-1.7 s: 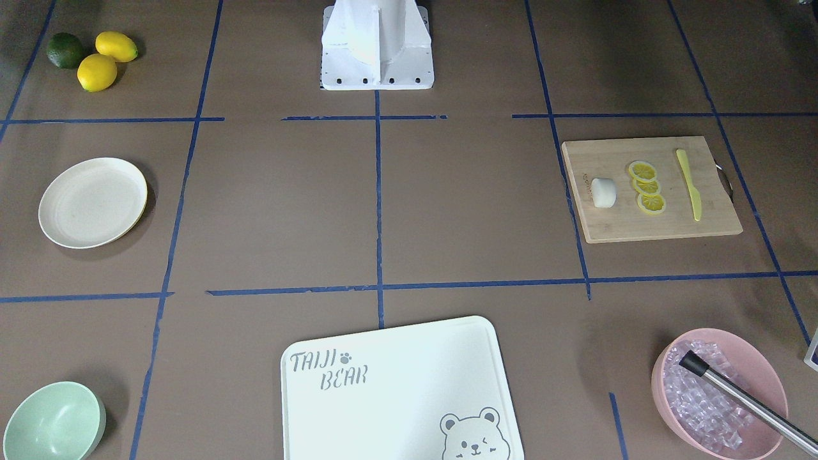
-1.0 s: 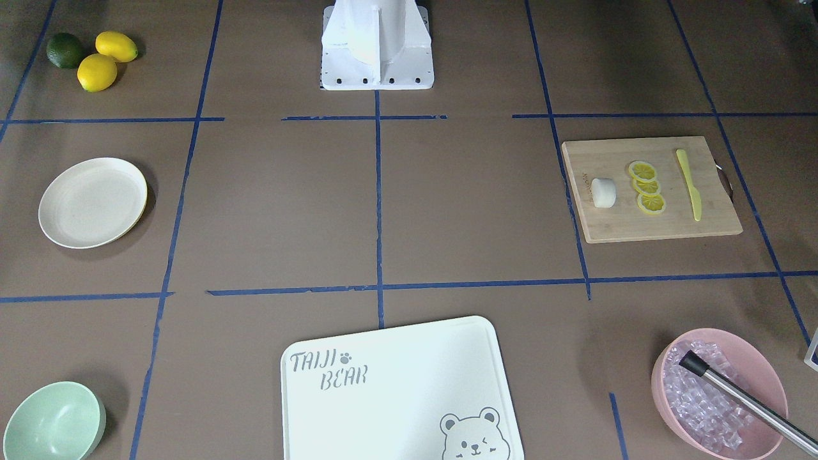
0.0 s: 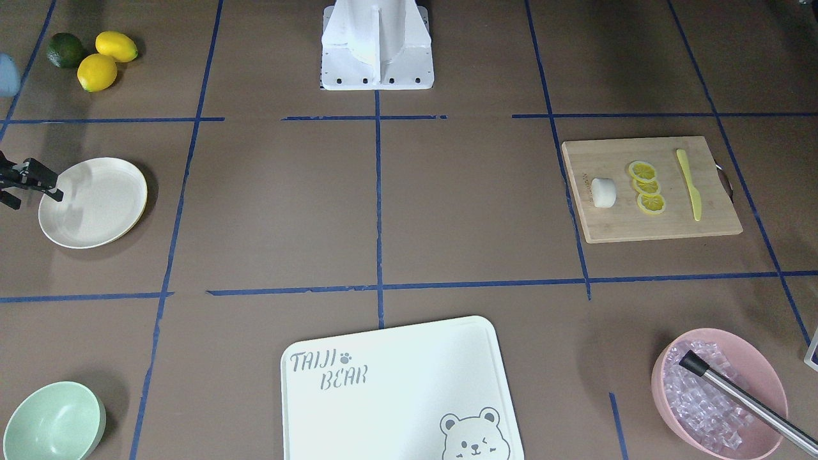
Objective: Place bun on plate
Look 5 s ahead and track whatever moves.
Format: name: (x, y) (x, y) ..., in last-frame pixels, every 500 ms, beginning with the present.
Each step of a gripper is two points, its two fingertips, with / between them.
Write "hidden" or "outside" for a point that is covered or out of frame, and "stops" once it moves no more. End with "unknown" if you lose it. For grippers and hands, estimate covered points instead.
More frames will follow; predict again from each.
round white plate: (92, 202) (96, 200) (127, 201) (201, 202) (282, 199) (363, 195) (382, 196) (372, 199) stops
robot's left gripper: outside outside outside outside outside outside outside outside outside outside outside/(789, 179)
robot's right gripper: (51, 196)/(10, 204) (50, 205)/(29, 209) (64, 204)/(61, 205) (165, 207)/(163, 208) (317, 189)/(315, 190) (346, 191)/(344, 191) (337, 199)/(328, 200) (302, 211)/(262, 212) (210, 232)/(159, 236) (58, 218)/outside outside

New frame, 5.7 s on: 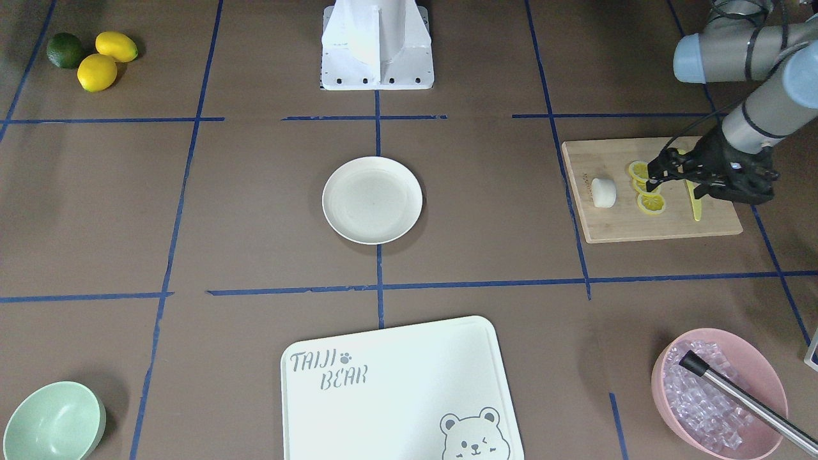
small white bun: (603, 193) (605, 193) (607, 194) (608, 194) (551, 188) (488, 182) (425, 176) (382, 187) (370, 191) stops
robot's left gripper: (694, 196)/(650, 189) (644, 195)/(602, 192) (633, 197)/(591, 194) (616, 199)/(599, 197) (603, 197)/(594, 196) (560, 187)/(550, 186) (439, 173)/(428, 174) (379, 189)/(369, 191) (381, 189)/(352, 192) (408, 166)/(361, 166) (528, 164)/(476, 154)

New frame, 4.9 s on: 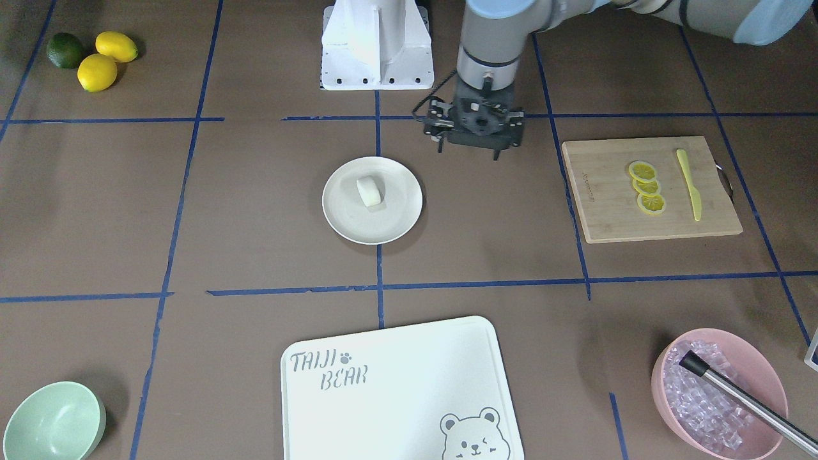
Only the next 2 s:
robot's left gripper: (494, 159)/(443, 151) (700, 180)/(643, 161) outside/(787, 133) outside outside

